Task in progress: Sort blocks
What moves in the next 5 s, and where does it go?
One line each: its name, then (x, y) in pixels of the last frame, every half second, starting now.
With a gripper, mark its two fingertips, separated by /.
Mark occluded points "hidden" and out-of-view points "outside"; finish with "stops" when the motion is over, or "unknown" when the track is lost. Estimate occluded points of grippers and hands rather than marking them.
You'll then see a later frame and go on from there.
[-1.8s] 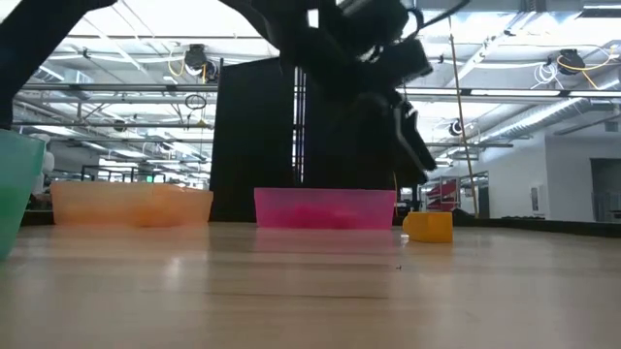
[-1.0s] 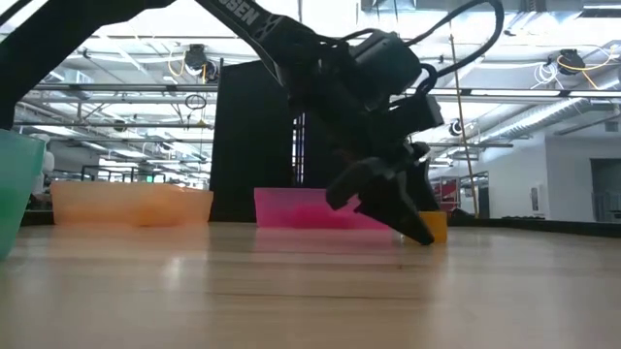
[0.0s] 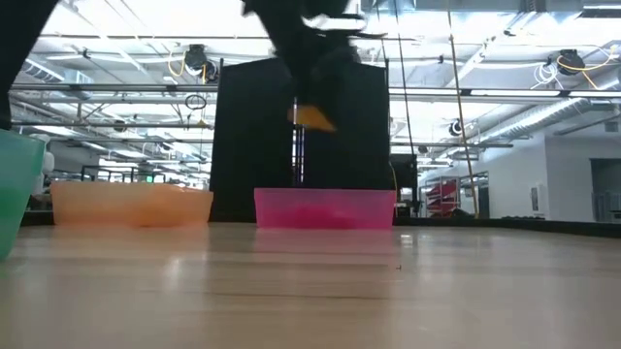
orange block: (312, 116) (178, 117) (122, 154) (122, 178) (121, 201) (120, 215) stops
robot's left gripper: (336, 129)/(342, 127) (192, 131)/(200, 132) (136, 166)/(148, 167) (143, 167)/(156, 168) (157, 154)/(181, 149) outside outside outside outside outside (143, 14)/outside

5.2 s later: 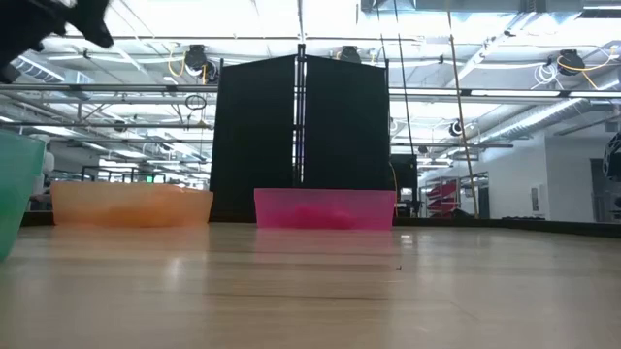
robot's left gripper: outside (164, 41)/(145, 17) (155, 63)/(122, 36) (165, 104)/(147, 86) (151, 104)/(119, 80) (151, 101)/(118, 78) (151, 100)/(117, 80) (157, 101)/(129, 83) (150, 96)/(116, 77) (163, 104)/(139, 90) (165, 105)/(142, 92)
robot's right gripper: outside outside outside outside outside (596, 15)/(580, 19) (500, 59)/(493, 62) (554, 6)/(540, 14) (536, 29)/(524, 36) (512, 72)/(504, 76) (508, 81)/(500, 84)

